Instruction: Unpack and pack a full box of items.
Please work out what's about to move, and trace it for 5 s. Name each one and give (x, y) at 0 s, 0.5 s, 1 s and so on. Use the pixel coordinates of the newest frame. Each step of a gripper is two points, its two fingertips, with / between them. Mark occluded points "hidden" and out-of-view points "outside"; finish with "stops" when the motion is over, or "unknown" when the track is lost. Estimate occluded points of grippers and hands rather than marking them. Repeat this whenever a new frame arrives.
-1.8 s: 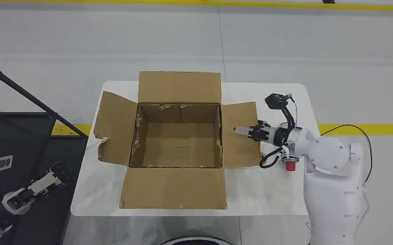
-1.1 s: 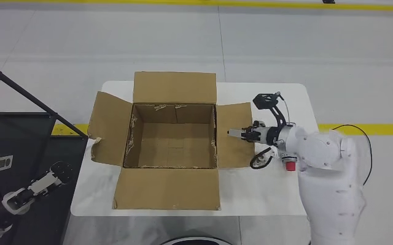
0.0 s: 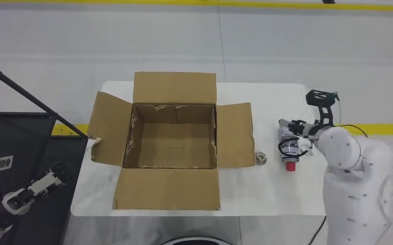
metal ring: (306, 148) (306, 148) (306, 148) (306, 148) (306, 147) (305, 135) (289, 108) (237, 115) (185, 122) (174, 130) (172, 139)
robot's right gripper: (277, 120)/(315, 126) (303, 133)/(337, 141) (309, 143)/(325, 146) (307, 146)/(319, 148) (307, 148)/(314, 149) (312, 137)/(313, 137) (295, 100)/(296, 100) (230, 93)/(230, 93) (181, 117)/(181, 116) (174, 132)/(175, 132) (168, 138)/(175, 134)

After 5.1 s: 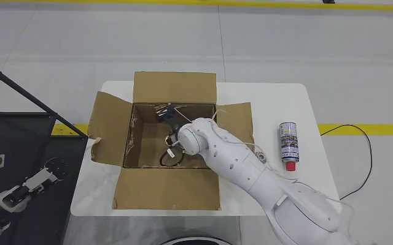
metal flange: (260, 158) hidden hidden hidden (260, 158) (260, 158) (260, 158) (260, 158) (262, 150) (266, 128) (271, 107)
robot's right gripper: (167, 139)/(175, 134) (156, 141)/(170, 132) (168, 134)/(187, 118) (242, 114)/(275, 107) (267, 140)/(288, 137) (256, 155)/(274, 151) (253, 157)/(269, 154) (253, 157)/(266, 155) (256, 157)/(262, 156) (265, 140)/(271, 139) (267, 105)/(274, 105)

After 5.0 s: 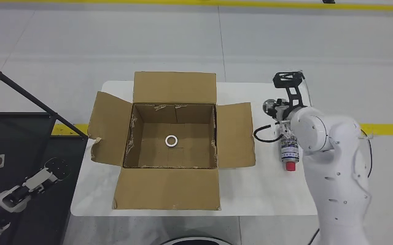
metal flange: (271, 107) (220, 103) (185, 126) (185, 134) (188, 140) stops
spray can with red cap: (289, 145) hidden (289, 145) (289, 145) (289, 145) (289, 145) hidden (289, 145) (289, 145) (290, 142) (292, 137)
robot's right gripper: (267, 105)/(274, 105) (217, 102)/(223, 100) (182, 125)/(187, 123) (180, 137)/(184, 134) (185, 140)/(189, 136) (177, 140)/(193, 129) (181, 135)/(212, 112) (268, 106)/(311, 102) (281, 133)/(318, 131) (275, 143)/(307, 143) (280, 137)/(298, 137)

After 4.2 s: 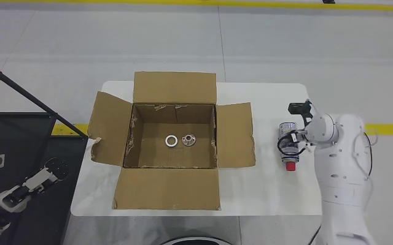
spray can with red cap: (289, 145) (291, 140) (286, 120) (248, 95) (193, 109) (172, 129) (169, 137) (168, 149) (171, 154) stops
robot's right gripper: (277, 138)/(313, 137) (277, 145)/(301, 145) (277, 123)/(295, 124) (241, 81)/(259, 77) (175, 118)/(190, 106) (165, 133)/(179, 120) (162, 145)/(173, 128) (163, 160)/(168, 141) (165, 163)/(170, 145) (165, 165)/(170, 146) (165, 168)/(171, 143)

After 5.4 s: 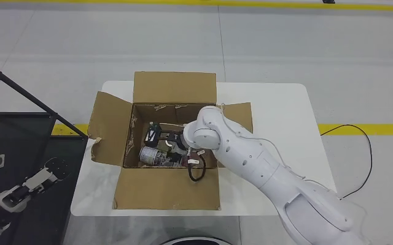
robot's left gripper: (65, 163)/(46, 172) (62, 156)/(55, 163) (88, 153)/(88, 159) (105, 155)/(107, 164) (121, 158)/(125, 169) (129, 157)/(133, 164) (135, 153)/(141, 157) (136, 151)/(143, 153) (125, 146)/(129, 149) (108, 171)/(102, 184) (113, 201)/(102, 217)
robot's right gripper: (163, 168)/(172, 136) (158, 148)/(179, 114) (182, 127)/(216, 106) (192, 121)/(225, 105) (251, 108)/(271, 114) (258, 125)/(271, 134) (249, 125)/(247, 126) (226, 120)/(220, 117) (192, 130)/(199, 124) (181, 137)/(194, 128) (180, 139)/(193, 129)

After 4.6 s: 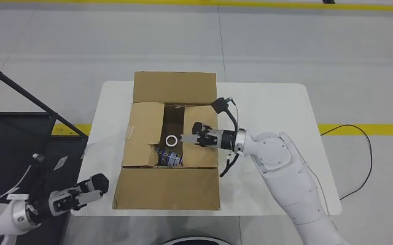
cardboard box: (171, 139) (171, 139) (171, 139) (171, 135) (171, 130) (171, 127) (171, 127) (171, 127) (171, 130) (171, 136) (171, 139)
robot's left gripper: (107, 180)/(99, 195) (115, 202)/(102, 218) (107, 200)/(96, 212) (122, 203)/(107, 219) (125, 195)/(99, 219) (135, 166)/(120, 180) (142, 151)/(134, 156) (147, 142)/(144, 143) (150, 138)/(149, 137) (152, 139)/(151, 137) (152, 139)/(155, 138)
robot's right gripper: (180, 138)/(193, 128) (179, 139)/(193, 129) (178, 140)/(192, 130) (188, 127)/(201, 119) (192, 123)/(205, 116) (218, 97)/(229, 103) (219, 97)/(231, 104) (217, 83)/(226, 92) (220, 76)/(218, 85) (230, 77)/(217, 84) (226, 98)/(207, 101)

